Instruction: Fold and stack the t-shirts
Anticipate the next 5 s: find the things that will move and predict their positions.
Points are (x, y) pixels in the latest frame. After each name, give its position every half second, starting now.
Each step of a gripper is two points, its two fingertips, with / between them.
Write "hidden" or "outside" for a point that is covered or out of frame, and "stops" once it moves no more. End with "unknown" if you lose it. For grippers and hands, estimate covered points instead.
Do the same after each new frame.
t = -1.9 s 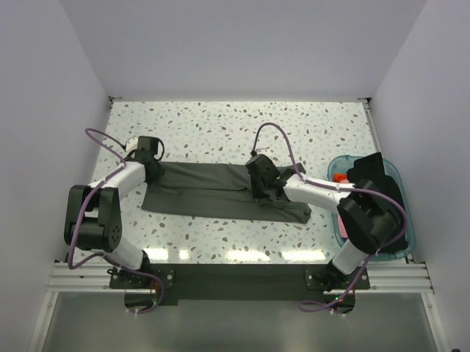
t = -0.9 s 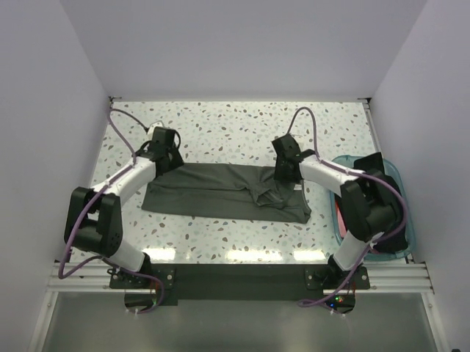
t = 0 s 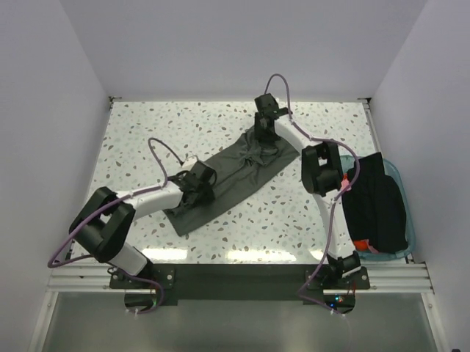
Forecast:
dark grey t-shirt: (232, 178) (232, 177) (232, 177) (238, 177) (249, 175) stops
robot's left gripper: (203, 201)/(212, 197) (219, 179)/(232, 177) (201, 194)/(210, 195) (217, 206)/(224, 207) (234, 207)/(246, 208) (215, 206)/(229, 206) (206, 224)/(218, 224) (190, 217)/(200, 215) (184, 217)/(194, 214) (186, 218)/(196, 215) (191, 219)/(201, 217)
robot's right gripper: (260, 138)/(272, 139) (264, 133)/(281, 132) (266, 150)/(279, 151) (262, 138)/(275, 137) (265, 130)/(285, 128) (268, 156)/(291, 157) (257, 225)/(273, 223) (227, 223)/(239, 219) (231, 227)/(238, 224) (232, 227)/(232, 227) (232, 232)/(232, 232)

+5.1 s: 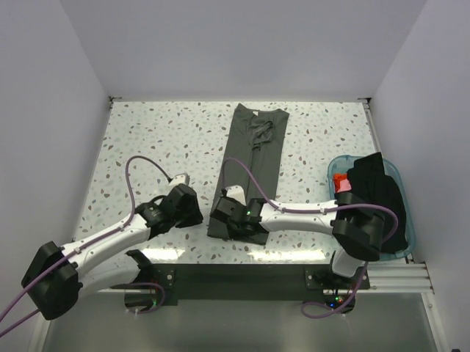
dark grey t-shirt: (250, 175) (250, 175) (250, 175) (250, 175) (250, 175) (251, 181) (251, 183) (251, 171) (251, 166) (252, 162) (252, 159)
robot's left gripper: (191, 219)/(202, 217) (198, 222)/(210, 221) (206, 229)/(218, 229) (207, 228)/(218, 228) (210, 226)/(219, 226) (218, 235)/(218, 235) (222, 237)/(222, 237) (226, 199)/(226, 199) (231, 181)/(231, 181) (232, 164)/(232, 164) (232, 157)/(232, 157)
robot's right gripper: (234, 233)/(234, 233) (234, 229)/(246, 227) (263, 243)/(274, 243) (258, 239)/(270, 240) (258, 238)/(269, 239) (270, 244)/(270, 244) (278, 239)/(278, 239) (275, 209)/(275, 209) (270, 183)/(270, 183) (273, 167)/(274, 167) (272, 162)/(272, 162)

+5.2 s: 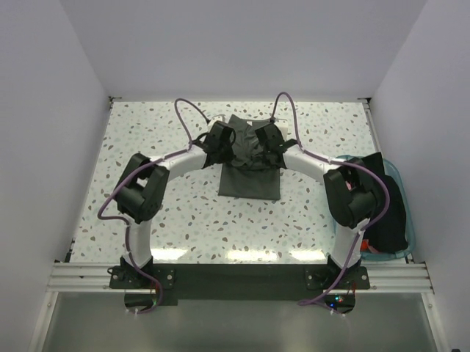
dark grey t-shirt: (251, 158) (251, 158) (251, 158) (251, 158) (251, 158) (251, 158) (252, 157) (251, 162) (249, 171) (249, 185) (249, 192)
robot's left gripper: (231, 156)/(231, 156) (221, 148)/(234, 145) (236, 169)/(237, 169) (242, 167)/(246, 167) (238, 151)/(244, 151) (234, 144)/(242, 143) (241, 145)/(244, 144) (234, 148)/(237, 148) (224, 161)/(226, 160) (216, 187)/(219, 187) (202, 189)/(212, 188)
robot's right gripper: (272, 160)/(272, 160) (267, 154)/(282, 156) (267, 171)/(272, 171) (262, 171)/(266, 171) (264, 161)/(268, 161) (265, 151)/(277, 152) (262, 152)/(271, 153) (270, 150)/(277, 152) (270, 161)/(277, 163) (268, 188)/(277, 190) (278, 190)/(294, 193)

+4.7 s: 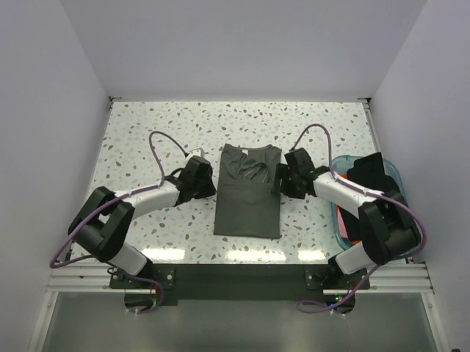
dark grey t-shirt: (249, 192) (249, 192) (249, 192) (249, 192) (249, 196) (250, 200) (251, 199) (252, 191) (253, 177) (253, 167) (253, 166)
robot's left gripper: (208, 191)/(215, 190) (202, 212)/(214, 211) (206, 229)/(216, 228) (210, 234)/(218, 233) (215, 235)/(218, 235) (216, 241)/(216, 241) (212, 246)/(212, 246) (222, 191)/(222, 191) (226, 152)/(226, 152) (222, 133)/(238, 129) (221, 130)/(231, 128)
robot's right gripper: (272, 192)/(288, 195) (278, 220)/(291, 222) (277, 237)/(289, 240) (273, 236)/(281, 240) (275, 237)/(277, 238) (280, 242)/(280, 242) (282, 245)/(282, 245) (284, 198)/(284, 198) (284, 159)/(284, 159) (272, 139)/(287, 143) (270, 152)/(286, 155)

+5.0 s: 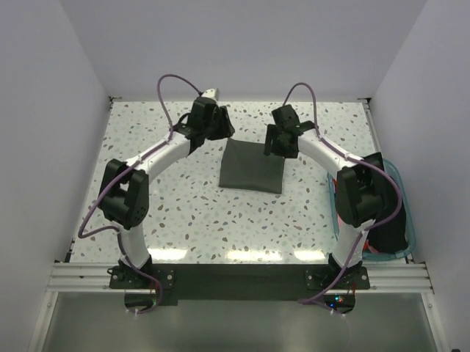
dark grey t-shirt: (253, 166) (253, 166) (253, 166) (251, 166) (249, 165) (250, 165) (213, 144) (153, 138) (148, 137) (142, 135) (140, 137)
robot's left gripper: (223, 132)/(233, 130) (224, 159)/(236, 157) (217, 152)/(234, 152) (211, 154)/(231, 155) (216, 160)/(231, 160) (229, 160)/(229, 160) (191, 143)/(191, 143) (139, 157)/(139, 157) (128, 144)/(128, 144) (121, 142)/(121, 142) (120, 161)/(121, 148)
robot's right gripper: (269, 154)/(285, 156) (271, 170)/(287, 172) (270, 169)/(284, 171) (266, 167)/(280, 170) (260, 162)/(277, 165) (268, 143)/(289, 147) (271, 129)/(293, 134) (265, 139)/(287, 143) (264, 141)/(286, 145) (254, 145)/(276, 147) (253, 151)/(274, 153)

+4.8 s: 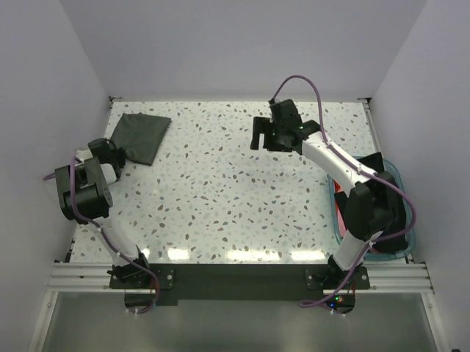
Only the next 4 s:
dark grey t-shirt: (140, 137) (140, 137) (140, 137) (141, 132) (140, 126) (141, 125) (141, 128) stops
robot's left gripper: (123, 153)/(123, 149) (118, 158)/(125, 144) (130, 142)/(141, 134) (133, 143)/(143, 135) (130, 137)/(137, 126) (139, 137)/(146, 125) (139, 142)/(149, 128) (140, 124)/(157, 111) (200, 156)/(223, 155)
robot's right gripper: (252, 147)/(274, 148) (253, 152)/(275, 153) (253, 152)/(275, 153) (253, 152)/(275, 152) (253, 155)/(275, 155) (252, 156)/(274, 156) (252, 156)/(273, 156) (253, 152)/(276, 152) (270, 162)/(294, 162)

